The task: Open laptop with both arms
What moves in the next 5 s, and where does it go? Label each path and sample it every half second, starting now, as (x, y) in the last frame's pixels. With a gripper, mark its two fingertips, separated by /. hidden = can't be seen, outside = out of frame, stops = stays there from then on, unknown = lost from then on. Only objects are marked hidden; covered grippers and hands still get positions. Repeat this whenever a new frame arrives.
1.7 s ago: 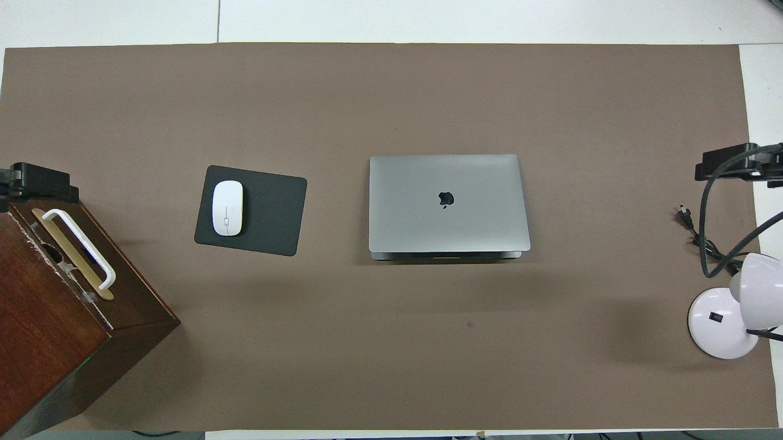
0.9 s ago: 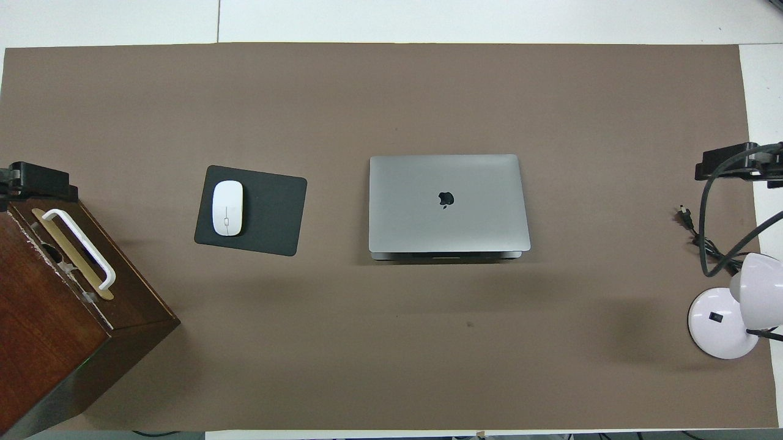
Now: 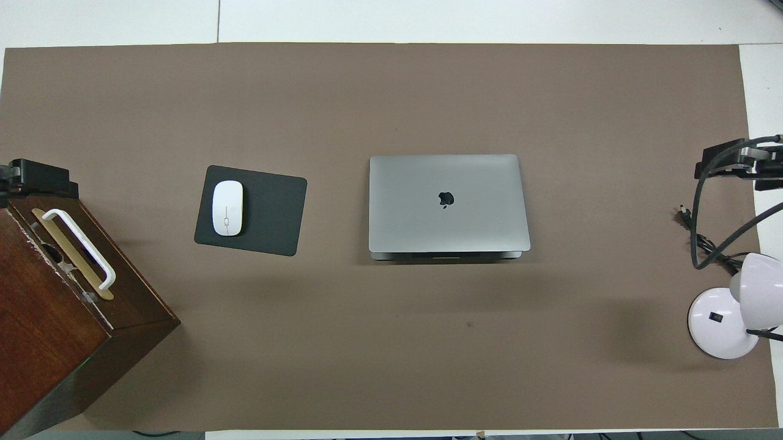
robot's left gripper: (70, 190)/(4, 199) (70, 190)/(4, 199) (65, 194)/(25, 199) (61, 197)/(61, 197) (140, 207)/(139, 207) (202, 222)/(201, 223) (264, 239)/(263, 238) (316, 242)/(316, 242) (342, 251)/(341, 251) (362, 262)/(362, 262) (369, 255)/(368, 255)
robot's right gripper: (757, 182)/(701, 171) (719, 161)/(701, 144) (716, 75)/(717, 74) (666, 70)/(666, 69) (617, 104)/(617, 103) (578, 165)/(579, 164) (545, 218)/(545, 217) (499, 263)/(499, 262) (488, 283)/(488, 283) (477, 296)/(484, 283) (456, 325)/(476, 288)

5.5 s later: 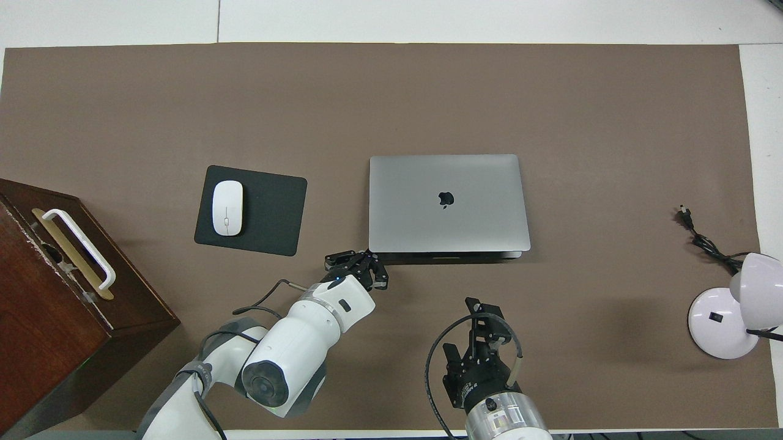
robot's right gripper: (449, 342)/(470, 300) (456, 333)/(477, 294) (468, 304)/(492, 267) (474, 292)/(499, 256) (476, 285)/(500, 249) (475, 287)/(495, 250) (478, 285)/(498, 248) (484, 282)/(504, 246) (488, 278)/(507, 241) (492, 271)/(510, 234) (498, 263)/(515, 224)

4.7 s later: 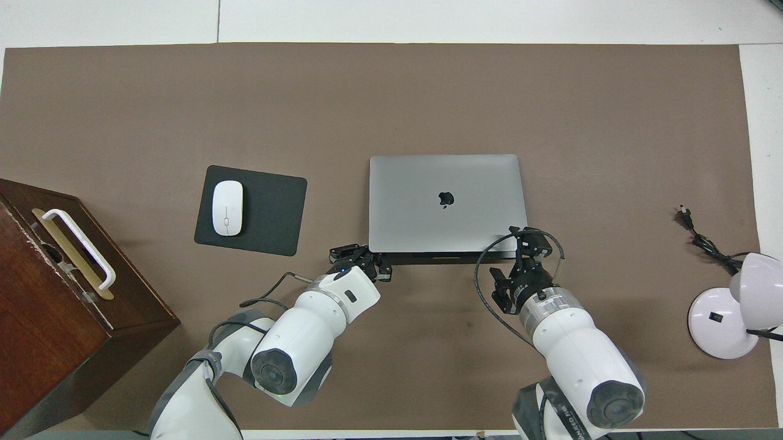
robot's right gripper: (494, 268)/(512, 230) (500, 261)/(516, 223) (501, 261)/(515, 222) (506, 258)/(519, 219) (516, 246)/(528, 207) (528, 229)/(541, 187) (533, 207)/(545, 163) (530, 194)/(541, 148) (527, 177)/(541, 129) (529, 157)/(544, 107) (541, 137)/(559, 84)

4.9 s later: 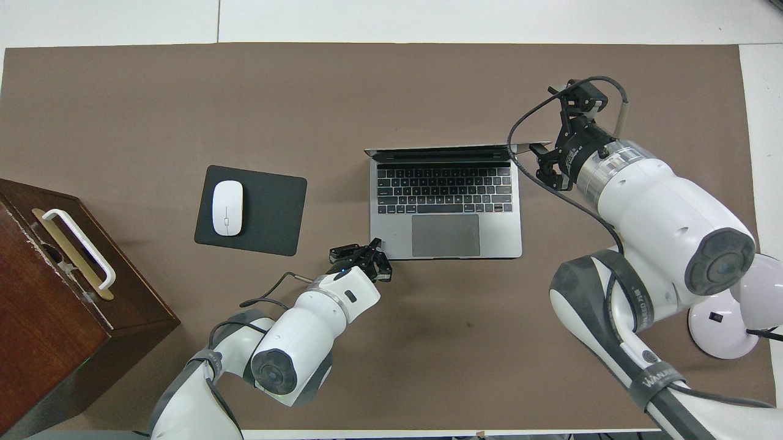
robot's left gripper: (379, 240)/(378, 240) (379, 240)/(378, 240) (379, 240)/(378, 240) (379, 240)/(378, 240) (379, 240)/(378, 240) (379, 240)/(379, 240) (379, 234)/(379, 234) (360, 232)/(360, 232) (323, 229)/(307, 229) (240, 212)/(187, 216) (127, 217)/(69, 217)
robot's right gripper: (536, 142)/(553, 90) (547, 131)/(566, 78) (546, 124)/(566, 71) (558, 112)/(578, 60) (568, 110)/(586, 58) (642, 100)/(655, 45) (755, 86)/(746, 31) outside outside outside outside

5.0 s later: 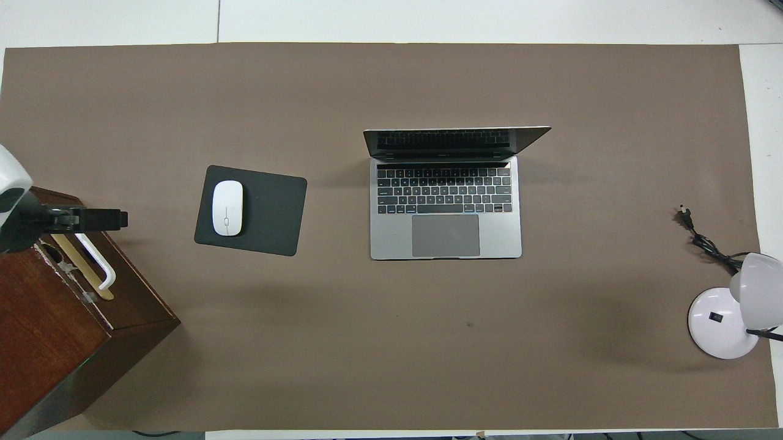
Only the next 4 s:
robot's left gripper: (121, 217)/(64, 217) (68, 206)/(6, 211) (50, 188)/outside (68, 174)/(5, 181) (88, 177)/(25, 181) (86, 177)/(23, 182) (79, 177)/(15, 182) stops
robot's right gripper: outside outside/(757, 164) outside/(709, 166) (760, 193)/(684, 174) (735, 189)/(659, 176) (737, 186)/(661, 178) (761, 175)/(688, 170) (767, 175)/(694, 169) (772, 177)/(699, 173)

